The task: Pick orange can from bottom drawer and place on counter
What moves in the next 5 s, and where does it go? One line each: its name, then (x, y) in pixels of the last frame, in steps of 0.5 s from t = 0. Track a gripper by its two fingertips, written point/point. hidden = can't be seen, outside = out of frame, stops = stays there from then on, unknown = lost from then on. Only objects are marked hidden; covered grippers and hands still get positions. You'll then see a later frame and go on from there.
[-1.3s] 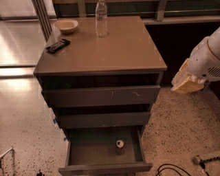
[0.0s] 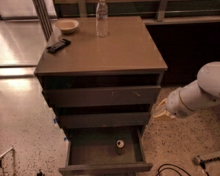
robot gripper: (154, 117)/(154, 113) (143, 118)/(143, 115) (139, 120)/(139, 117) (137, 125)/(137, 122) (136, 131)/(136, 128) (135, 137)/(135, 134) (134, 141)/(134, 138) (132, 145)/(133, 142) (130, 147)/(130, 144) (127, 151)/(128, 143) (125, 155)/(126, 140)

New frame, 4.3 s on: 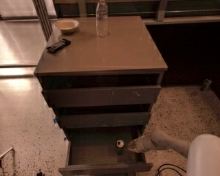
orange can: (120, 147) (120, 147) (120, 147) (120, 147) (120, 148) (120, 148) (120, 148) (119, 141) (115, 135) (116, 133) (117, 130)
robot gripper: (128, 149)/(128, 145) (126, 155)/(127, 141) (123, 156)/(124, 138) (119, 155)/(120, 138) (117, 152)/(118, 140) (117, 152)/(117, 140) (117, 152)/(117, 141) (115, 145)/(117, 134) (110, 140)/(112, 128) (111, 137)/(113, 125) (112, 134)/(114, 122)

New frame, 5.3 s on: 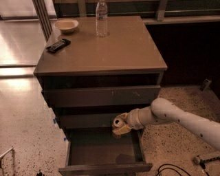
orange can: (118, 128) (119, 117) (120, 106) (117, 91) (115, 67) (115, 63) (116, 58) (117, 54) (118, 51) (119, 47) (118, 48)
robot gripper: (113, 132)/(115, 120) (113, 120)/(115, 108) (114, 109)/(115, 96) (111, 93)/(113, 79) (108, 68)/(112, 53) (107, 63)/(112, 49) (108, 58)/(113, 45) (110, 53)/(114, 42) (111, 50)/(115, 40) (111, 45)/(116, 35) (111, 46)/(115, 36)

